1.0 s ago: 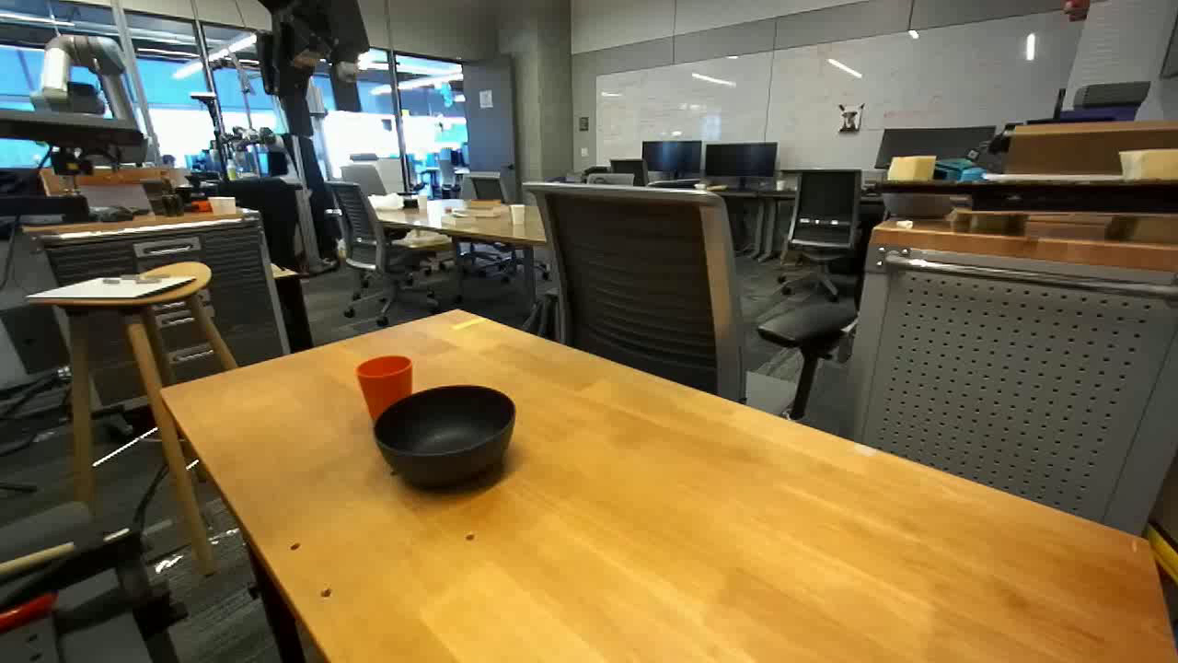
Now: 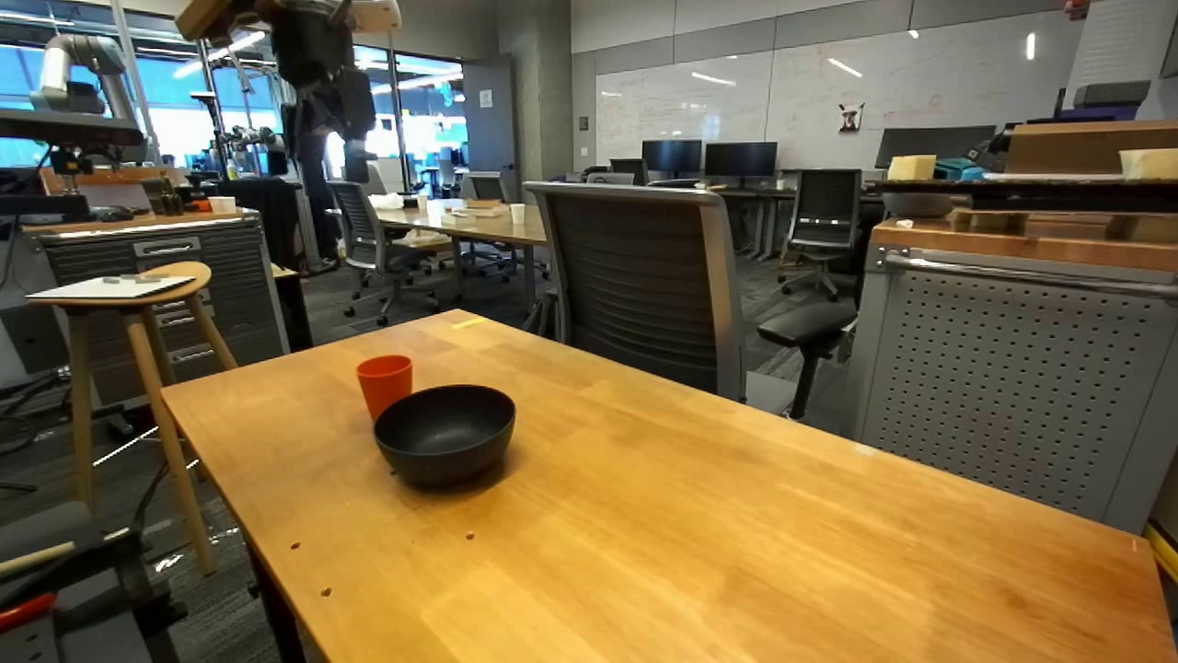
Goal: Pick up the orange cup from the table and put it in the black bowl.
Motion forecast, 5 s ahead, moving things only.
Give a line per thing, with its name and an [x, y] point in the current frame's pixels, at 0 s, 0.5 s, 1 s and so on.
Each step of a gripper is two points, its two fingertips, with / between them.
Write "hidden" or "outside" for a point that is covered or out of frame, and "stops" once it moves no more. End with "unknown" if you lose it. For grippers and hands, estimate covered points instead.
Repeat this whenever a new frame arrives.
orange cup: [387, 390] [387, 390] [387, 390] [387, 390] [387, 390] [385, 391] [379, 394] [404, 385] [429, 376] [451, 389] [463, 439]
gripper: [360, 180]/[321, 195] [375, 274]/[350, 281] [393, 331]/[376, 333] [391, 356]/[378, 352] [376, 379]/[369, 374] [381, 391]/[375, 387] [385, 390]/[384, 389] [423, 354]/[422, 354] [469, 313]/[469, 314] [446, 376]/[446, 376] [461, 429]/[462, 426]

